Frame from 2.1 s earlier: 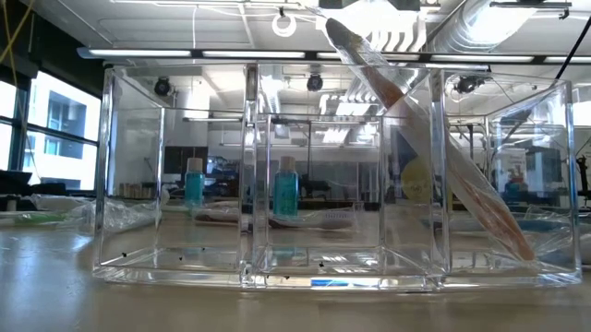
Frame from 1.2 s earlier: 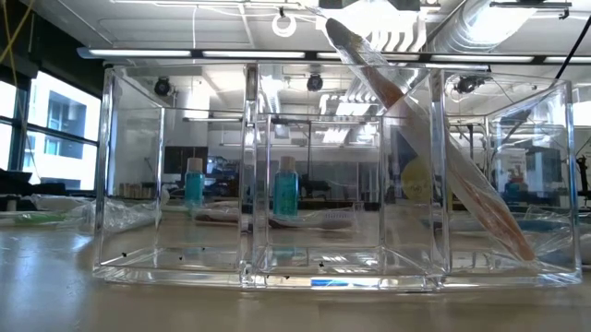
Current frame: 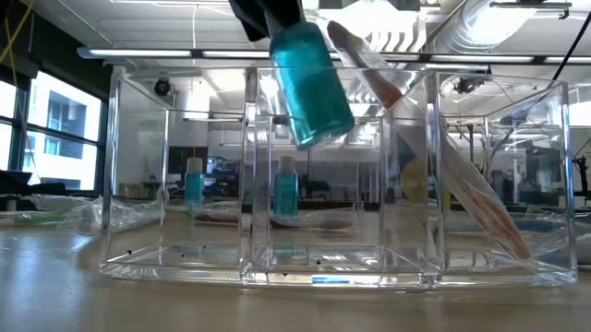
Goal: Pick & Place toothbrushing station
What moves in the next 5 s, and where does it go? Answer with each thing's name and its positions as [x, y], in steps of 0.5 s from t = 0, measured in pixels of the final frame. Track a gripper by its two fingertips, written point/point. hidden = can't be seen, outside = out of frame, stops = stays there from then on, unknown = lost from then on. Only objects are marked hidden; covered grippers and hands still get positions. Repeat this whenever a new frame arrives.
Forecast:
clear acrylic organizer: [339, 178] [319, 180] stops
teal mouthwash bottle: [307, 72] [295, 118] [287, 156] stops
wrapped orange toothbrush: [428, 141] [406, 143] stops
left gripper: [273, 33]/[292, 24] [271, 74]/[286, 70] [271, 81]/[286, 74] [287, 51]/[298, 49] outside outside [132, 4]/[139, 3] [134, 26]/[141, 24] [139, 64]/[144, 58] [131, 71]/[147, 56] [151, 87]/[163, 77]
right gripper: outside outside outside outside outside outside [489, 38]/[495, 42] [494, 72]/[502, 76] [504, 129]/[513, 132] [491, 188]/[510, 188] [483, 203]/[506, 205]

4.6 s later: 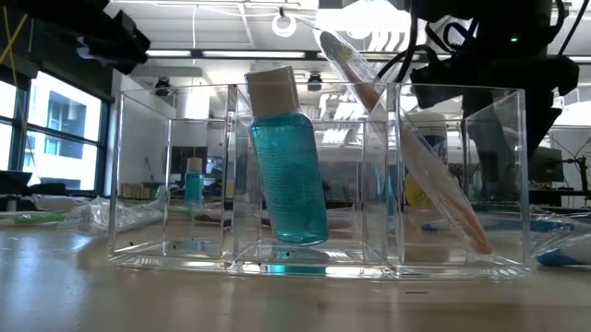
left gripper: [129, 72]/[148, 55] [157, 91]/[166, 83] [166, 102]/[173, 95] [170, 110]/[177, 103] outside outside outside outside outside outside outside
right gripper: [489, 199]/[510, 199] [482, 204]/[505, 206] [484, 211]/[503, 214] [488, 220]/[500, 223] outside outside outside outside outside outside outside

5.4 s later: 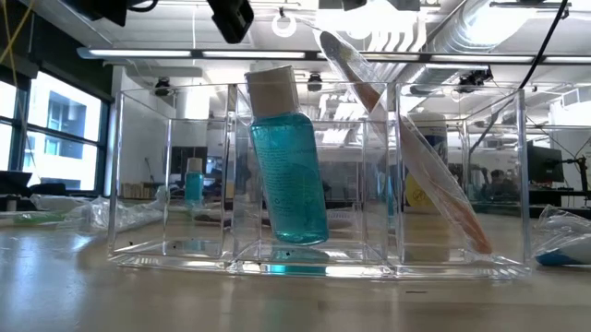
right gripper: outside outside outside outside outside outside outside [465, 9]/[470, 14] [459, 7]/[465, 12] [443, 15]/[456, 24] [437, 31]/[453, 36]

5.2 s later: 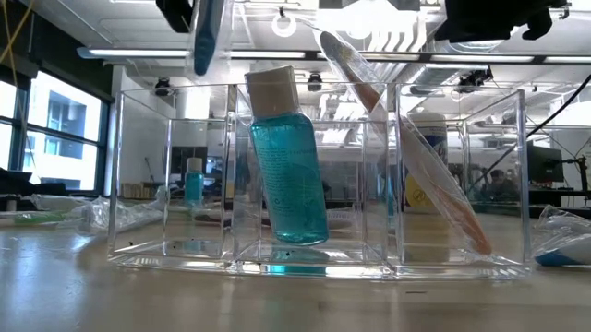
wrapped blue toothbrush: [210, 13] [210, 26] [213, 41] [211, 53] [236, 90] [245, 103] [242, 111] [235, 114] [229, 115] [222, 116] [213, 117]
left gripper: outside outside outside [262, 7]/[258, 17] [285, 33]/[280, 42] [295, 45]/[289, 56] [294, 55]/[288, 65] [297, 57]/[292, 67] outside outside outside
right gripper: [435, 37]/[452, 41] [433, 40]/[450, 43] [432, 42]/[449, 45] [438, 31]/[444, 35] [469, 7]/[476, 14] [481, 0]/[488, 3] [483, 4]/[488, 8] [485, 8]/[489, 13] stops

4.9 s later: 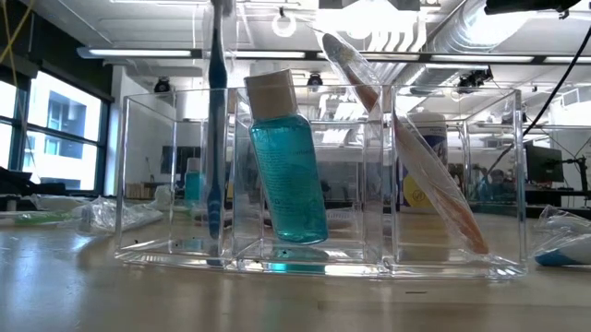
wrapped blue toothbrush: [217, 116] [196, 119] [183, 120] stops
right gripper: [485, 9]/[489, 15] [487, 18]/[491, 25] [487, 23]/[492, 30] stops

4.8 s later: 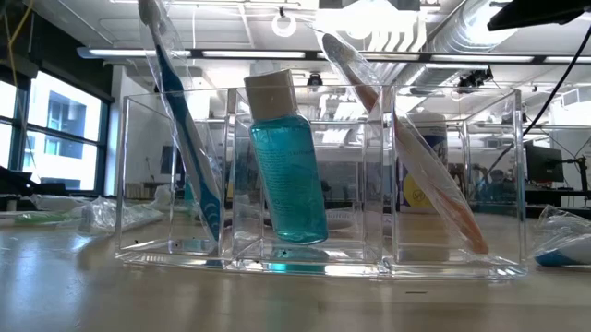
wrapped black and white toothbrush: hidden hidden hidden hidden hidden hidden [13, 101] hidden hidden [465, 3] [430, 19]

